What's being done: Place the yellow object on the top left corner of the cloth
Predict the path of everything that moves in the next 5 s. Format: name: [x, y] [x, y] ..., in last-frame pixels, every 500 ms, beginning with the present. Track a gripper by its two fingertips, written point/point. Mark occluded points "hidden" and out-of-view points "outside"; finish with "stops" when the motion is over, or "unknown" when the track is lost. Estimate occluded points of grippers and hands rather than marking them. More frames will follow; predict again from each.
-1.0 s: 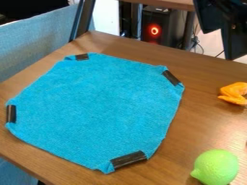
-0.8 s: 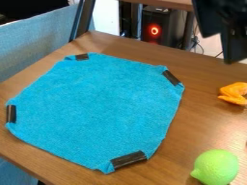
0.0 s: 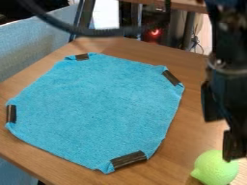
yellow-green lemon: [215, 168] [215, 168] [215, 168] [212, 167] [208, 166] [205, 165] [206, 165] [206, 165] [206, 165] [207, 161] [201, 151]
black robot gripper: [214, 120]/[234, 159] [217, 138]/[238, 178] [215, 148]/[234, 184] [199, 135]/[219, 156] [183, 121]/[203, 128] [172, 107]/[192, 105] [183, 89]/[198, 104] [217, 128]/[219, 139] [216, 152]/[212, 165] [213, 158]/[207, 177] [206, 153]/[201, 174]

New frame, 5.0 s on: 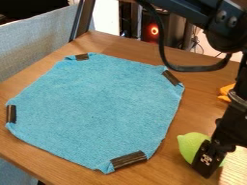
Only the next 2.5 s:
yellow-green lemon: [201, 151] [184, 120] [146, 78] [99, 48] [83, 49] [83, 49]
black robot gripper: [206, 153]/[201, 174] [189, 123]/[186, 140] [155, 81]/[152, 94] [109, 50]/[109, 60] [92, 51]/[91, 60] [93, 50]/[91, 59]

